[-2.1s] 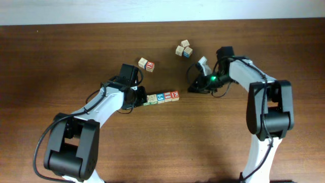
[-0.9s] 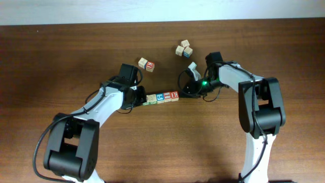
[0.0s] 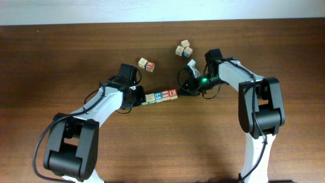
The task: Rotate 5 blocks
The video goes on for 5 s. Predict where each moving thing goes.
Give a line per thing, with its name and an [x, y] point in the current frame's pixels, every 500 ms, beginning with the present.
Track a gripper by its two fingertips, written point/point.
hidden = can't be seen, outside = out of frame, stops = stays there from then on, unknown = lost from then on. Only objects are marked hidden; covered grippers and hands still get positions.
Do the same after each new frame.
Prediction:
robot's right gripper: [177, 94]/[177, 94] [175, 92]/[175, 92] [173, 91]/[173, 91] [175, 93]/[175, 93] [175, 94]/[177, 94] [175, 92]/[179, 92] [179, 94]/[183, 94] [183, 92]/[185, 92] [186, 88]/[186, 88] [182, 93]/[182, 93] [179, 93]/[179, 93]

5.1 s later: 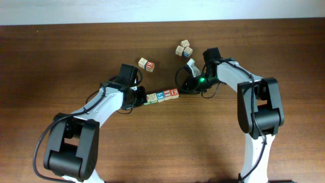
green letter block: [145, 101] [145, 101] [144, 101] [143, 101] [142, 101] [140, 101] stops
cream picture block: [152, 99] [152, 98] [152, 98] [150, 98] [149, 98] [147, 98] [144, 97] [142, 97] stops
blue 5 block: [160, 97] [160, 96] [159, 96] [158, 97] [156, 97] [154, 96] [150, 94] [147, 94] [145, 94] stops
red I block: [168, 95] [167, 94] [166, 94] [165, 95] [164, 95] [161, 94] [156, 91] [153, 90] [148, 91] stops
red E block: [175, 94] [174, 93] [174, 93] [173, 94] [171, 93] [168, 91] [163, 89] [159, 87] [152, 87] [150, 88] [148, 88]
robot's left gripper: [142, 101]/[142, 101] [142, 101]/[142, 101] [142, 101]/[142, 101] [140, 101]/[140, 101] [138, 101]/[138, 101] [136, 101]/[136, 101] stops
robot's right gripper: [179, 92]/[179, 92] [179, 90]/[179, 90] [178, 90]/[178, 90] [176, 92]/[176, 92] [174, 91]/[174, 91] [172, 89]/[172, 89] [166, 85]/[166, 85] [163, 84]/[163, 84] [155, 84]/[155, 84] [151, 85]/[151, 85] [150, 85]/[150, 85]

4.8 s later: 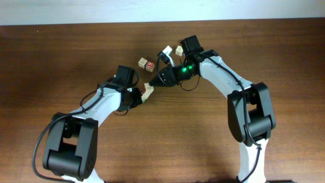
blue 5 block: [144, 95] [143, 95] [142, 95] [142, 95] [141, 95] [140, 96] [138, 96] stops
red I block: [146, 91] [145, 92] [145, 92] [144, 92] [143, 92] [141, 93] [139, 94] [138, 94] [136, 94] stops
red E block: [149, 88] [148, 88] [147, 88] [147, 89] [146, 89] [143, 90] [140, 91] [138, 91] [135, 91] stops
robot's left gripper: [135, 102]/[135, 102] [135, 103]/[135, 103] [135, 104]/[135, 104] [133, 103]/[133, 103] [133, 103]/[133, 103] [133, 103]/[133, 103] [130, 104]/[130, 104] [121, 104]/[121, 104] stops
robot's right gripper: [150, 85]/[150, 85] [149, 86]/[149, 86] [149, 86]/[149, 86] [149, 86]/[149, 86] [147, 86]/[147, 86] [146, 85]/[146, 85] [142, 88]/[142, 88] [140, 90]/[140, 90] [138, 89]/[138, 89] stops

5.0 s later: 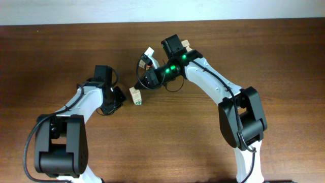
robot's left gripper: [120, 105]/[120, 105] [120, 105]/[120, 105] [120, 105]/[120, 105] [119, 105]/[119, 105] [119, 105]/[119, 105] [119, 105]/[119, 105] [119, 106]/[119, 106] [118, 106]/[118, 106] [118, 106]/[118, 106] [115, 107]/[115, 107] [86, 94]/[95, 93]
robot's right gripper: [136, 88]/[136, 88] [134, 88]/[136, 88] [132, 87]/[136, 88] [132, 87]/[136, 88] [130, 86]/[135, 87] [129, 88]/[134, 88] [129, 87]/[134, 88] [129, 87]/[134, 87] [128, 86]/[134, 86] [134, 81]/[140, 81] [185, 75]/[206, 69]

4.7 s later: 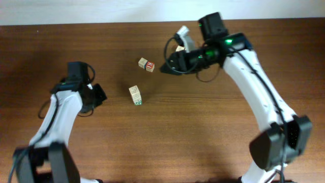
robot's left gripper: [99, 102]/[99, 102] [68, 98]/[98, 93] [64, 100]/[95, 95] [64, 100]/[96, 95] [63, 99]/[95, 95] [63, 99]/[95, 95] [63, 99]/[95, 95] [63, 99]/[95, 95] [67, 112]/[98, 109] [82, 109]/[112, 114] [80, 114]/[109, 116]
robot's right gripper: [161, 71]/[170, 70] [202, 79]/[230, 71] [233, 115]/[266, 103] [235, 99]/[271, 87] [228, 107]/[259, 93] [216, 118]/[242, 106] stops

